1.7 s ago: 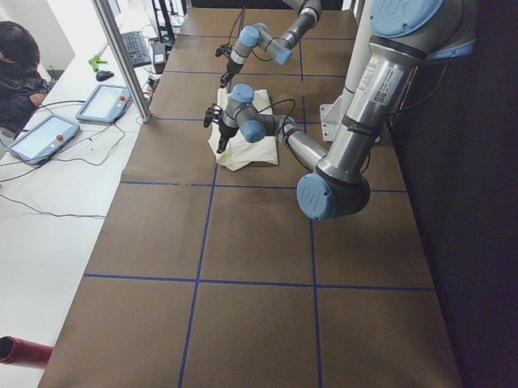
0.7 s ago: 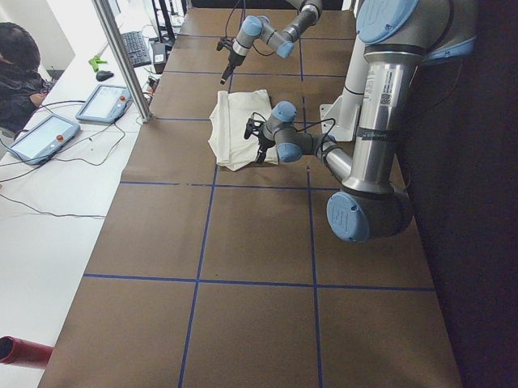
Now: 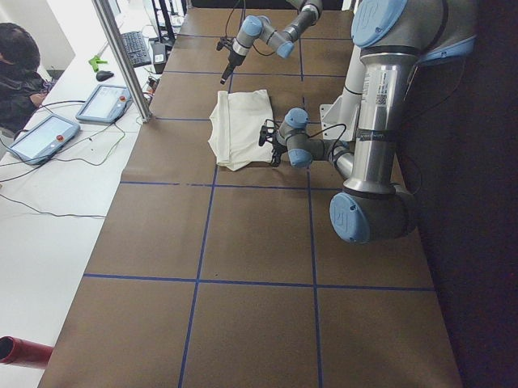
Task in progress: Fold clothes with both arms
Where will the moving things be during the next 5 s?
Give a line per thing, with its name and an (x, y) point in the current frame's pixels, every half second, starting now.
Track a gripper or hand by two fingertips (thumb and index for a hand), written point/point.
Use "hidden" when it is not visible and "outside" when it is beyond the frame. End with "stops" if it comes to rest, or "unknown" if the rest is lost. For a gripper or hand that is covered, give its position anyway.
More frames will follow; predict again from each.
cream cloth garment: (243, 130) (243, 130) (240, 132) (231, 136) (223, 140) (216, 143) stops
robot's left gripper: (271, 165)/(273, 153) (273, 162)/(274, 156) (268, 159)/(268, 159) (230, 173)/(230, 173) (177, 171)/(178, 171) (160, 175)/(163, 170) (162, 180)/(174, 166) (164, 181)/(176, 167) stops
robot's right gripper: (222, 84)/(227, 76) (222, 84)/(228, 76) (222, 84)/(228, 76) (222, 84)/(228, 76) (222, 83)/(227, 75) (222, 83)/(228, 75) (218, 95)/(225, 87) (221, 108)/(225, 103) (224, 114)/(228, 110) (226, 117)/(230, 113) (227, 119)/(231, 115)

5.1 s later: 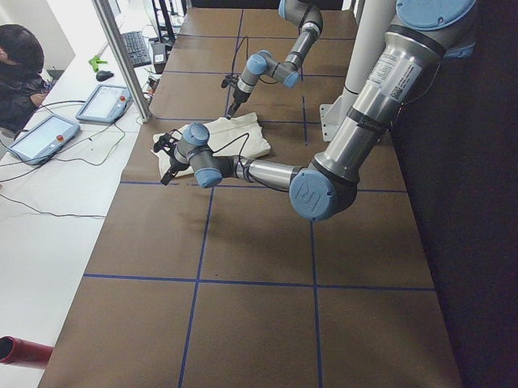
cream cloth garment: (213, 144) (213, 144) (215, 140) (218, 136) (227, 131) (236, 125) (245, 120) stops
hand on the right: (41, 96)/(44, 100) (41, 96)/(44, 100) (41, 96)/(44, 100) (41, 96)/(44, 100) (39, 88)/(43, 90) (37, 79)/(42, 80) (34, 70)/(41, 70) (22, 62)/(27, 64) (8, 53)/(13, 59) (27, 71)/(31, 77) outside
robot's left gripper: (165, 183)/(178, 169) (165, 184)/(178, 169) (165, 184)/(178, 169) (165, 183)/(178, 169) (165, 182)/(178, 168) (165, 182)/(178, 168) (169, 177)/(182, 163) (179, 179)/(192, 164) stops
robot's right gripper: (228, 119)/(231, 115) (231, 121)/(234, 118) (233, 120)/(233, 120) (234, 111)/(234, 111) (257, 100)/(257, 100) (273, 100)/(273, 100) (275, 101)/(275, 95) (287, 102)/(283, 90) (298, 107)/(291, 95) (297, 108)/(292, 100) (295, 107)/(292, 102)

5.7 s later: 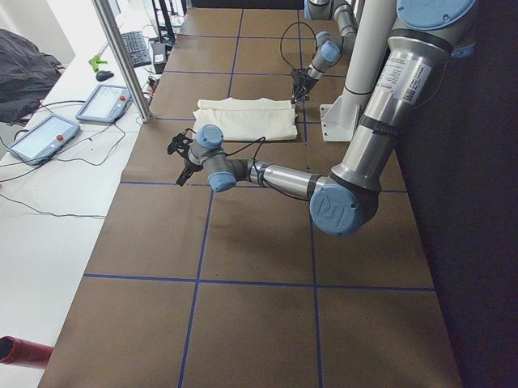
green-handled reacher stick: (102, 53) (102, 53) (94, 51) (82, 48) (69, 45) (59, 47) (49, 48) (41, 55) (37, 71) (37, 74) (37, 77)
hand on the right: outside (59, 53)/(64, 58) (62, 50)/(66, 55) (66, 45)/(69, 50) (68, 41)/(71, 46) (57, 40)/(60, 44) (45, 39)/(50, 43) (34, 44)/(40, 48) (25, 60)/(32, 66) (26, 65)/(33, 70) (28, 69)/(35, 74)
robot's right gripper: (292, 104)/(292, 103) (290, 100)/(290, 100) (292, 94)/(292, 94) (299, 96)/(299, 96) (292, 95)/(293, 88) (276, 99)/(276, 87) (279, 101)/(277, 89) (277, 99)/(274, 86) (269, 89)/(267, 76) (254, 85)/(253, 72) (241, 100)/(240, 87)

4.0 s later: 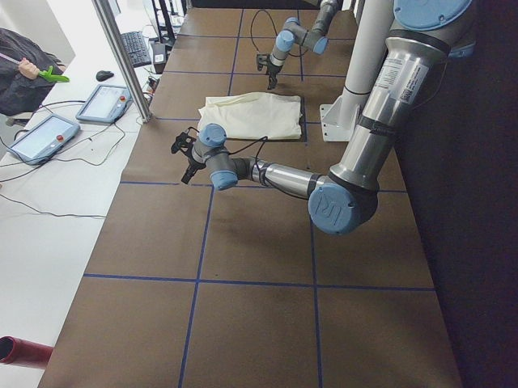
hand on the right: (25, 61)/(32, 66) (26, 65)/(33, 70) (28, 69)/(35, 74) (28, 71)/(36, 76) (28, 72)/(36, 77) stops
robot's left gripper: (185, 180)/(196, 164) (186, 180)/(197, 163) (187, 179)/(197, 163) (187, 180)/(198, 164) (188, 180)/(199, 164) (189, 176)/(199, 160) (210, 155)/(217, 137) (252, 142)/(255, 122) (281, 139)/(278, 122) (293, 137)/(290, 126) (298, 140)/(295, 129)
robot's right gripper: (269, 89)/(267, 76) (254, 85)/(252, 73) (241, 100)/(240, 87) (238, 103)/(236, 90) (233, 93)/(230, 80) (226, 82)/(224, 70) (231, 83)/(231, 75) (254, 79)/(259, 76) (270, 78)/(275, 77) stops

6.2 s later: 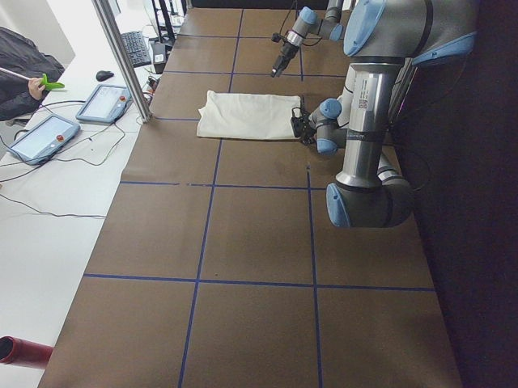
robot's left gripper: (301, 140)/(298, 130) (300, 137)/(298, 129) (298, 131)/(297, 130) (297, 130)/(297, 129) stops
robot's right gripper: (271, 77)/(276, 77) (271, 77)/(276, 77) (272, 78)/(277, 77) (274, 81)/(281, 81) (282, 92)/(290, 91) (287, 100)/(296, 97) (289, 102)/(297, 99) (289, 104)/(297, 101) (288, 107)/(295, 105) (288, 106)/(291, 105) (288, 104)/(289, 104)

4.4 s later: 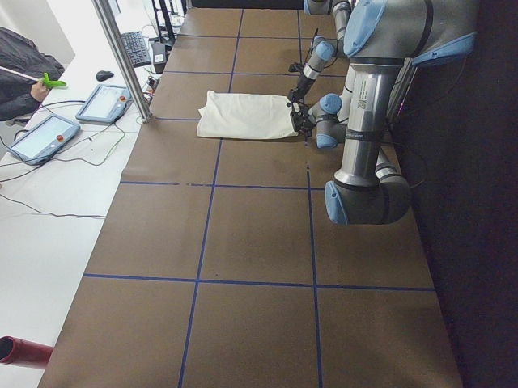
cream cloth garment: (248, 116) (248, 116) (260, 113) (274, 111) (269, 114) (263, 116) (259, 117) stops
robot's left gripper: (298, 129)/(298, 129) (298, 128)/(298, 128) (304, 105)/(304, 105) (313, 88)/(312, 88) (293, 92)/(293, 92) (267, 103)/(267, 103) (259, 116)/(259, 116) (258, 121)/(258, 115) (257, 119)/(258, 103) stops
robot's right gripper: (288, 106)/(292, 106) (288, 105)/(289, 105) (291, 87)/(291, 87) (302, 67)/(303, 67) (283, 78)/(283, 78) (258, 89)/(259, 89) (249, 99)/(250, 99) (247, 100)/(249, 99) (244, 95)/(251, 89) (254, 102)/(256, 93) (247, 103)/(247, 91)

